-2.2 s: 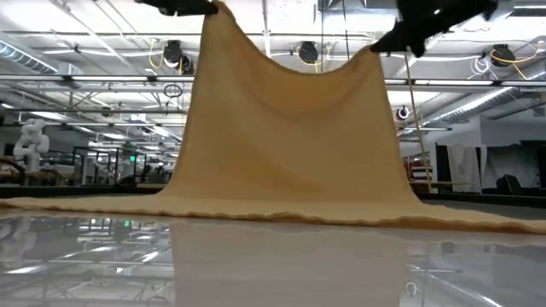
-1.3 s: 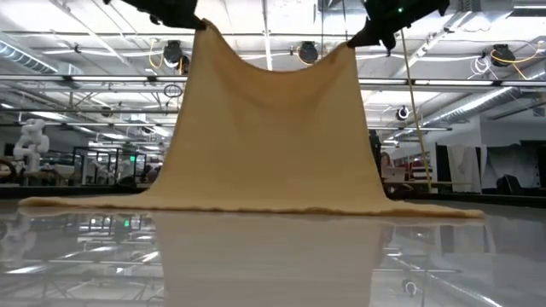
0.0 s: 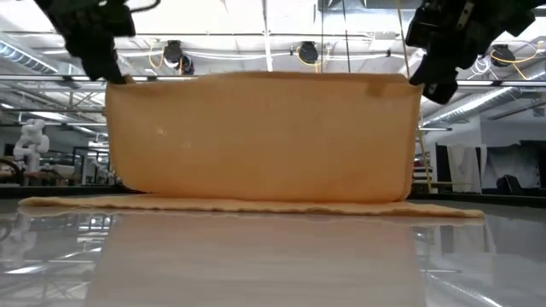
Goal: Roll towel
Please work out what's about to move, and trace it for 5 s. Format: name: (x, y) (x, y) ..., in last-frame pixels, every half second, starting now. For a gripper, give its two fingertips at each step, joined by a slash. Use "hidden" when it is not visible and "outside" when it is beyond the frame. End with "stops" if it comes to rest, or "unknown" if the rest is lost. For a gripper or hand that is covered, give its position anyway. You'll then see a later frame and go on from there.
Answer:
robot's left gripper: (121, 88)/(121, 88) (160, 68)/(160, 68) (169, 61)/(169, 61) (140, 80)/(140, 80) (129, 85)/(129, 84) (129, 63)/(129, 63) (110, 66)/(110, 66) (130, 52)/(130, 51) (105, 71)/(105, 71) (93, 92)/(93, 92) (87, 93)/(87, 92)
robot's right gripper: (411, 84)/(411, 84) (379, 68)/(379, 68) (375, 55)/(375, 55) (398, 69)/(398, 69) (405, 92)/(405, 92) (404, 73)/(404, 73) (409, 79)/(409, 79) (397, 44)/(397, 44) (420, 52)/(420, 52) (433, 77)/(433, 77) (444, 92)/(444, 92)

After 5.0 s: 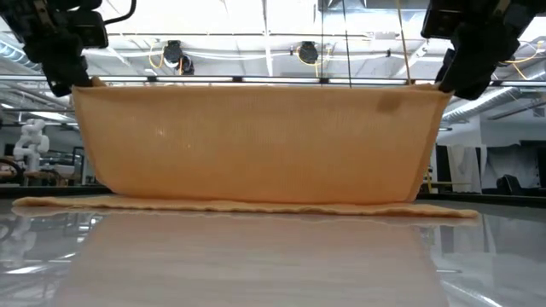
tan towel: (259, 149) (255, 156) (253, 193) (253, 194) (253, 194) (253, 194) (256, 194) (265, 194) (267, 194) (272, 194) (276, 194)
robot's left gripper: (87, 93)/(87, 92) (82, 97)/(81, 96) (85, 103)/(84, 98) (114, 82)/(113, 77) (188, 113)/(190, 111) (190, 172)/(191, 172) (182, 196)/(184, 197) (188, 173)/(191, 173) (168, 183)/(171, 185) (177, 194)/(180, 196) (176, 166)/(177, 166)
robot's right gripper: (444, 92)/(444, 92) (448, 118)/(448, 118) (448, 127)/(441, 136) (411, 125)/(408, 133) (364, 139)/(368, 140) (361, 186)/(363, 187) (367, 195)/(367, 195) (367, 180)/(367, 180) (366, 197)/(366, 197) (365, 201)/(365, 201) (375, 162)/(376, 162)

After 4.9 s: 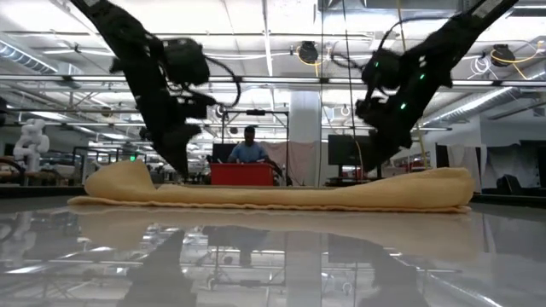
tan towel: (276, 194) (276, 194) (276, 194) (276, 194) (277, 193) (277, 193) (276, 178) (274, 160) (272, 143) (272, 143) (272, 148)
robot's left gripper: (181, 172)/(183, 173) (149, 143)/(149, 142) (141, 163)/(139, 166) (143, 165)/(142, 165) (144, 163)/(144, 163) (146, 162)/(146, 162) (161, 146)/(161, 146) (192, 41)/(192, 42) (184, 36)/(184, 36) (189, 42)/(190, 43) (189, 53)/(189, 53)
robot's right gripper: (367, 170)/(367, 170) (403, 149)/(402, 152) (411, 150)/(409, 152) (423, 157)/(420, 159) (475, 164)/(462, 171) (467, 178)/(453, 183) (444, 170)/(443, 171) (379, 77)/(379, 77) (364, 68)/(364, 68) (363, 77)/(363, 77) (364, 84)/(364, 84)

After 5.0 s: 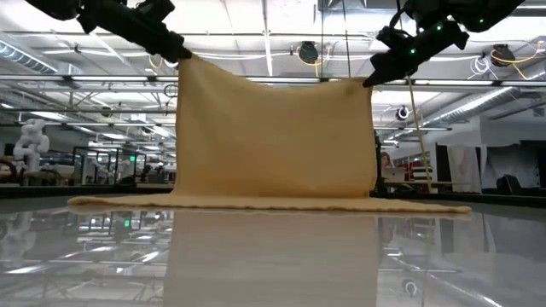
tan towel: (272, 148) (274, 152) (274, 152) (274, 152) (273, 157) (272, 156) (272, 155) (272, 157) (272, 161) (272, 165) (272, 172)
robot's left gripper: (189, 53)/(189, 53) (189, 61)/(190, 61) (190, 59)/(190, 59) (181, 62)/(181, 62) (176, 68)/(176, 68) (163, 64)/(163, 64) (158, 67)/(157, 67) (144, 76)/(143, 76) (143, 76)/(142, 75) (137, 84)/(137, 84) (133, 93)/(132, 93)
robot's right gripper: (364, 84)/(364, 84) (366, 89)/(366, 89) (376, 100)/(376, 100) (381, 99)/(381, 99) (387, 99)/(387, 99) (393, 99)/(393, 99) (399, 100)/(399, 100) (406, 96)/(406, 97) (425, 119)/(425, 119) (427, 122)/(427, 122) (443, 143)/(443, 143)

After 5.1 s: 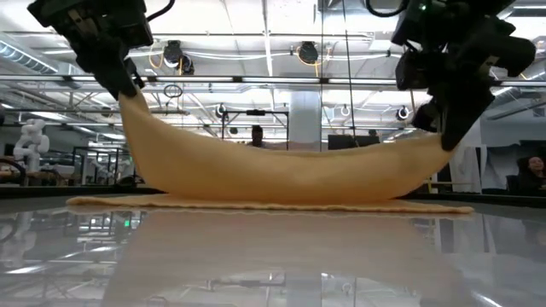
tan towel: (272, 173) (260, 180) (245, 183) (245, 183) (255, 192) (263, 198) stops
robot's left gripper: (132, 96)/(132, 95) (132, 104)/(132, 103) (132, 104)/(131, 102) (131, 101)/(129, 99) (130, 103)/(117, 87) (163, 123)/(164, 118) (214, 131)/(220, 132) (213, 165)/(220, 167) (186, 188)/(194, 191) (185, 175)/(193, 177) (167, 197)/(176, 201)
robot's right gripper: (445, 150)/(445, 150) (455, 184)/(449, 187) (471, 160)/(454, 170) (476, 192)/(475, 192) (469, 188)/(468, 188) (398, 140)/(398, 140) (358, 138)/(358, 138) (349, 183)/(349, 183) (349, 200)/(349, 200) (354, 172)/(354, 172) (370, 193)/(370, 193)

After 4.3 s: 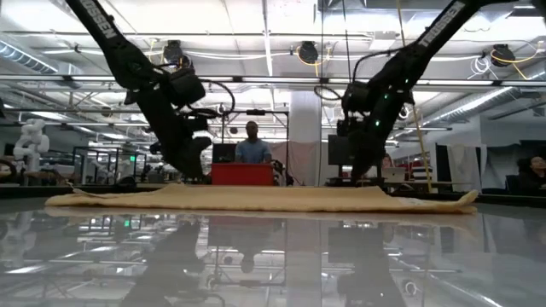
tan towel: (265, 199) (262, 199) (258, 199) (259, 199) (259, 199) (258, 199) (257, 200) (257, 200) (263, 203) (271, 209) (274, 213)
robot's left gripper: (190, 176)/(199, 178) (170, 191)/(178, 195) (177, 176)/(186, 179) (195, 178)/(202, 180) (206, 184)/(209, 185) (199, 190)/(202, 191) (204, 169)/(205, 169) (177, 200)/(178, 201) (160, 211)/(160, 212) (113, 222)/(111, 220) (139, 193)/(135, 189)
robot's right gripper: (351, 180)/(351, 180) (366, 187)/(366, 187) (373, 195)/(373, 195) (355, 186)/(355, 186) (330, 163)/(330, 163) (345, 192)/(345, 192) (348, 173)/(348, 173) (368, 204)/(368, 204) (396, 222)/(396, 222) (448, 224)/(448, 224) (531, 143)/(518, 148)

